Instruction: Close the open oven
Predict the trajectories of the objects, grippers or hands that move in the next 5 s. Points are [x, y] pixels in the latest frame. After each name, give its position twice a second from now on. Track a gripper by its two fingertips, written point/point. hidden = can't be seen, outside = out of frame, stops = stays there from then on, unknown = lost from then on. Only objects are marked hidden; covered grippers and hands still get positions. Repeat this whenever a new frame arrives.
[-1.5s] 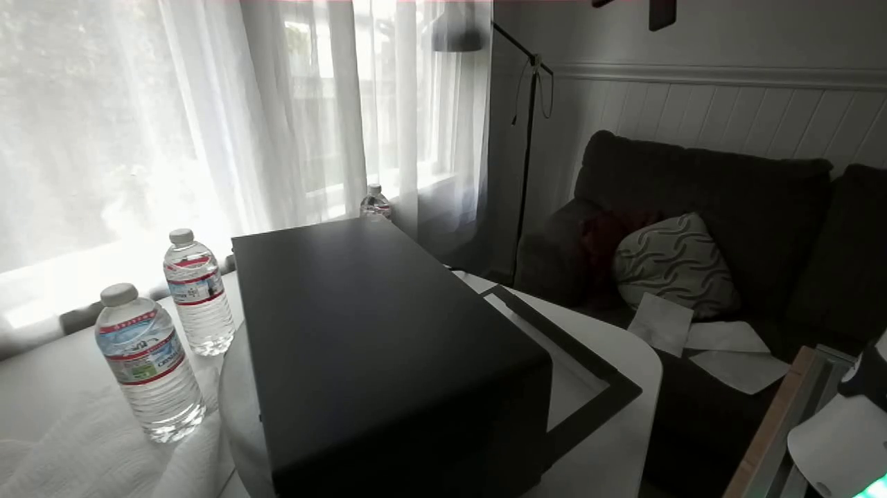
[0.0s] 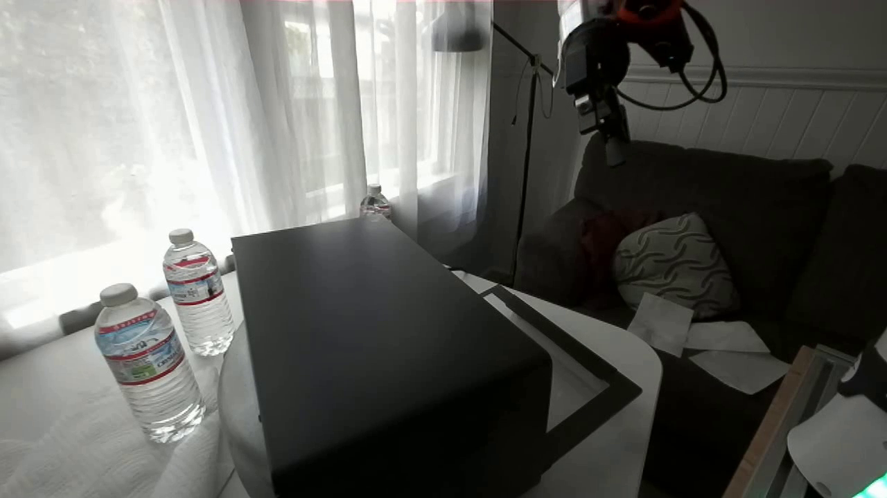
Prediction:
gripper: [619, 166]/[592, 136] [578, 216]/[553, 195] [575, 217]/[551, 197] [566, 239]/[539, 219] [552, 274]/[523, 252] [527, 285]/[500, 259] [510, 291]/[487, 262] [504, 299]/[482, 270] [499, 294]/[479, 263] [498, 285]/[479, 251] [496, 277]/[479, 239]

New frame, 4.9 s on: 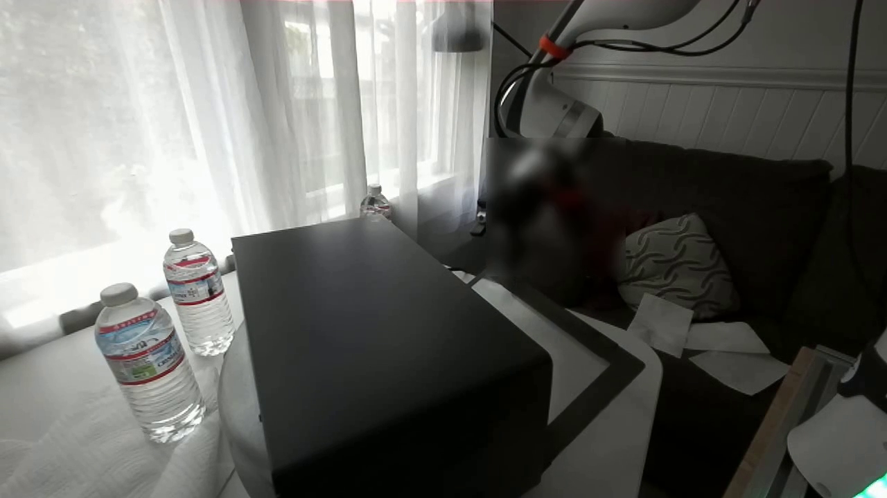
black oven door with white handle: [521, 354] [519, 349] [516, 344] [511, 340] [505, 337] [497, 336] [489, 338] [479, 341] stops
gripper: [496, 277]/[479, 240] [495, 272]/[479, 232] [491, 266]/[478, 222] [483, 263]/[472, 215] [475, 261]/[468, 212] [460, 258]/[455, 209] [454, 260]/[451, 210] [453, 265]/[457, 211] [458, 264]/[452, 215] [484, 233]/[470, 200] [513, 193]/[497, 176]

